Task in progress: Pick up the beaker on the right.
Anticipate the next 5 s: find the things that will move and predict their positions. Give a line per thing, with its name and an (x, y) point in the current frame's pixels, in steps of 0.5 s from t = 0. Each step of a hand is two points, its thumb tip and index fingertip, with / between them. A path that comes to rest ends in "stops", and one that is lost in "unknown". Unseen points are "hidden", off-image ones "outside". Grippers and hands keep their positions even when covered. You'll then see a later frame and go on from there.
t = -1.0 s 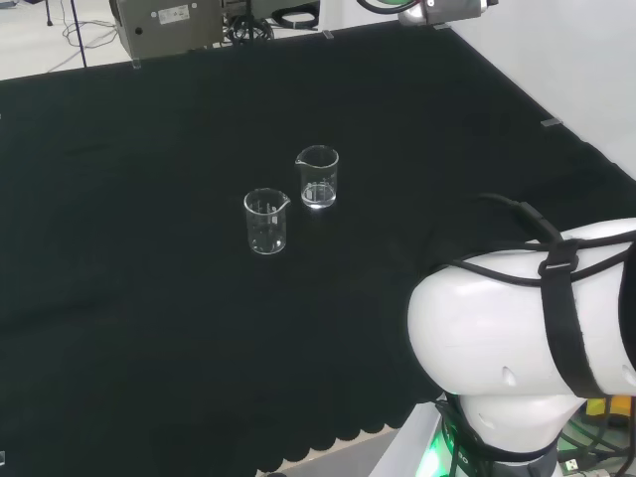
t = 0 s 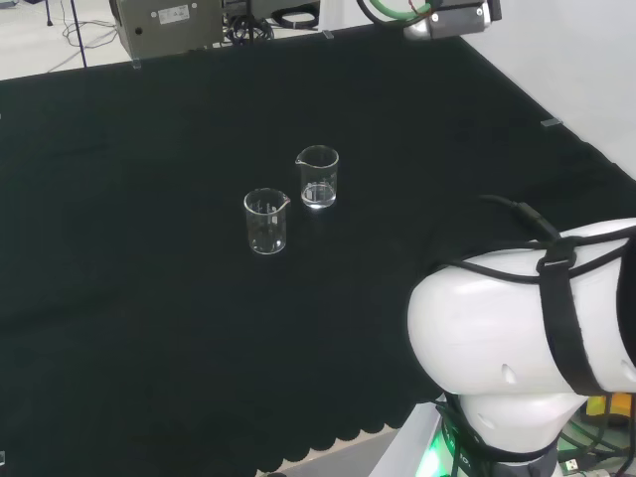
five-fingered robot hand: outside outside (359, 43)/(377, 13) (343, 91)/(361, 63) (331, 120)/(345, 86) (327, 139)/(337, 99) (328, 153)/(332, 110) (328, 165)/(327, 120) (330, 173)/(327, 128) (329, 176)/(322, 131) (322, 181)/(316, 137)

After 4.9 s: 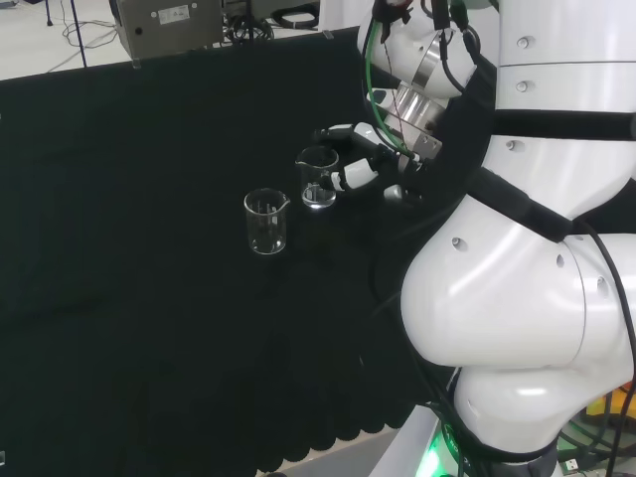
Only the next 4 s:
five-fingered robot hand: (323, 181)/(316, 136) (320, 183)/(314, 138) (315, 186)/(308, 140) (310, 187)/(303, 141) (302, 190)/(296, 147) (300, 189)/(296, 155) (300, 189)/(297, 158) (299, 188)/(297, 159) (298, 184)/(296, 153)

